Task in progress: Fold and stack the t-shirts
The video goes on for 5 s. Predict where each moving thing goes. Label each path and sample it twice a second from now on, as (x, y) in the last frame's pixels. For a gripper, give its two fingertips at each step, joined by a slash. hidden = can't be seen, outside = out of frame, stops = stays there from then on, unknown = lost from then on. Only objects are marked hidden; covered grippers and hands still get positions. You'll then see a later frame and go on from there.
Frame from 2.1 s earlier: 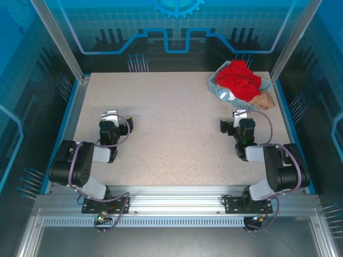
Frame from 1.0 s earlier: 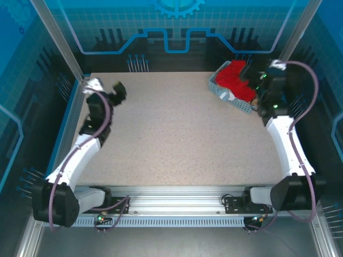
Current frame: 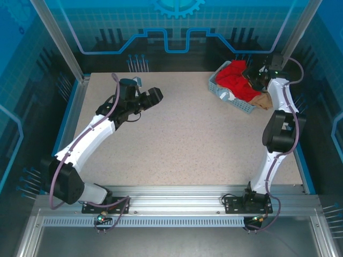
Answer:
red t-shirt: (238, 80) (242, 76) (233, 83) (213, 99) (194, 109) (187, 94) (202, 72) (181, 112) (173, 127) (171, 128) (165, 128)
tan t-shirt: (254, 96) (254, 96) (254, 96) (254, 95) (253, 96) (246, 101) (242, 102) (238, 99) stops
robot's left gripper: (146, 103)/(160, 95) (146, 102)/(158, 95) (137, 99)/(148, 92) (134, 103)/(145, 97) (140, 125)/(148, 121) (125, 126)/(132, 122) (131, 122)/(138, 119) (131, 120)/(139, 116) (154, 127)/(164, 123) (162, 144)/(168, 142) (145, 146)/(148, 144)
robot's right gripper: (243, 75)/(248, 82) (244, 68)/(244, 68) (227, 14)/(228, 14) (173, 72)/(173, 72) (133, 91)/(133, 91) (139, 51)/(140, 51) outside (120, 82)/(128, 82) (208, 94)/(218, 102) (222, 110)/(229, 116) (212, 99)/(217, 104)

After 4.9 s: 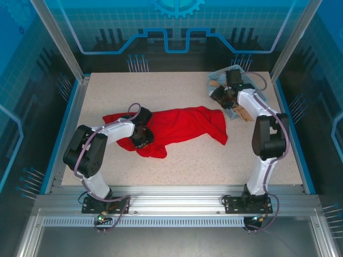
light blue plastic basket: (237, 91) (241, 89) (245, 87) (248, 86) stops
tan t-shirt: (235, 99) (243, 96) (251, 93) (257, 90) stops
robot's left gripper: (146, 145)/(149, 144) (142, 144)/(145, 142) (135, 146)/(142, 142) (134, 158)/(142, 153) (145, 153)/(150, 149) (151, 143)/(153, 141) (124, 145)/(131, 139) (125, 141)/(128, 139) (127, 136)/(127, 136) (125, 127)/(125, 127) (128, 127)/(128, 127)
robot's right gripper: (213, 98)/(219, 103) (225, 94)/(229, 99) (231, 93)/(237, 100) (220, 125)/(228, 131) (221, 142)/(222, 143) (226, 124)/(226, 124) (217, 110)/(226, 114) (170, 144)/(180, 147) (156, 147)/(161, 149) (162, 137)/(162, 137) (164, 144)/(172, 144)

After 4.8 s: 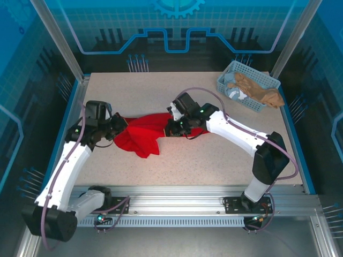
robot's left gripper: (125, 125)/(125, 124) (134, 131)/(134, 131) (137, 133)/(137, 133) (135, 134)/(136, 134) (137, 132)/(137, 131) (157, 124)/(157, 124) (162, 144)/(171, 144) (165, 165)/(175, 168) (162, 161)/(162, 161) (117, 146)/(118, 145) (102, 151)/(103, 151)
robot's right gripper: (166, 135)/(166, 135) (161, 149)/(171, 152) (150, 152)/(158, 154) (157, 152)/(157, 152) (169, 159)/(169, 159) (188, 144)/(188, 144) (195, 143)/(203, 145) (210, 136)/(220, 140) (219, 135)/(229, 139) (229, 130)/(237, 136) (218, 124)/(224, 129)

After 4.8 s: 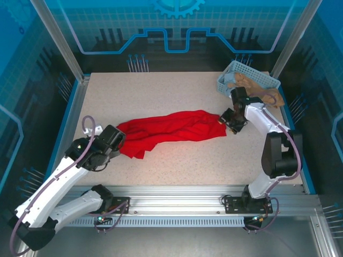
red t-shirt: (167, 131) (167, 133) (167, 135) (167, 134) (170, 137) (170, 137) (168, 136) (169, 138) stops
robot's left gripper: (106, 149)/(106, 149) (106, 148)/(106, 148) (111, 145)/(111, 145) (110, 145)/(110, 145) (111, 143)/(111, 143) (113, 141)/(114, 141) (107, 135)/(107, 135) (105, 135)/(105, 135) (106, 135)/(106, 135) stops
robot's right gripper: (222, 124)/(229, 130) (222, 136)/(226, 139) (219, 139)/(223, 141) (223, 133)/(223, 134) (226, 153)/(226, 153) (221, 140)/(221, 140) (222, 138)/(222, 138) (224, 158)/(224, 158) (218, 147)/(226, 152) (217, 151)/(224, 156) (216, 156)/(224, 161)

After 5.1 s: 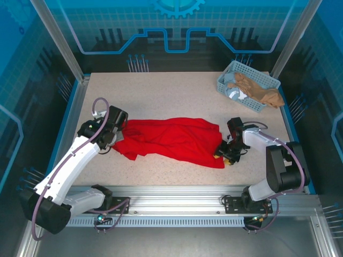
red t-shirt: (170, 140) (170, 140) (170, 140) (170, 140) (170, 140) (170, 140) (170, 140) (166, 131) (150, 96) (146, 90) (147, 99)
robot's left gripper: (108, 135)/(109, 135) (109, 135)/(109, 135) (110, 135)/(110, 135) (110, 134)/(110, 133) (110, 134)/(110, 134) (111, 133)/(111, 133) (111, 133)/(112, 133) (110, 117)/(110, 117) (84, 45)/(84, 45) (21, 9)/(21, 9) (90, 20)/(90, 20)
robot's right gripper: (216, 157)/(223, 162) (219, 158)/(222, 160) (221, 155)/(221, 155) (223, 149)/(223, 149) (223, 152)/(231, 156) (221, 160)/(227, 168) (219, 162)/(223, 167) (219, 130)/(219, 131) (229, 50)/(229, 51) (250, 39)/(250, 39) (216, 18)/(216, 18)

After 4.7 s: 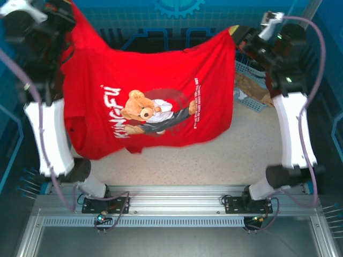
red t-shirt: (148, 97) (147, 100) (145, 103) (149, 109) (160, 119) (168, 126) (170, 127) (167, 122) (161, 112) stops
robot's left gripper: outside outside (66, 46)/(66, 46) (131, 155)/(131, 155) (136, 160)/(136, 160) (138, 156)/(139, 153) (123, 129)/(125, 125) (125, 126)/(126, 124) (120, 100)/(125, 94) (113, 162)/(118, 155) (110, 166)/(115, 158)
robot's right gripper: (232, 30)/(232, 31) (226, 12)/(226, 12) (227, 28)/(228, 28) (216, 118)/(216, 118) (242, 139)/(243, 139) (245, 149)/(247, 150) (220, 122)/(227, 125) (197, 124)/(203, 126) (189, 107)/(196, 110) (205, 118)/(213, 122) (226, 136)/(234, 142)

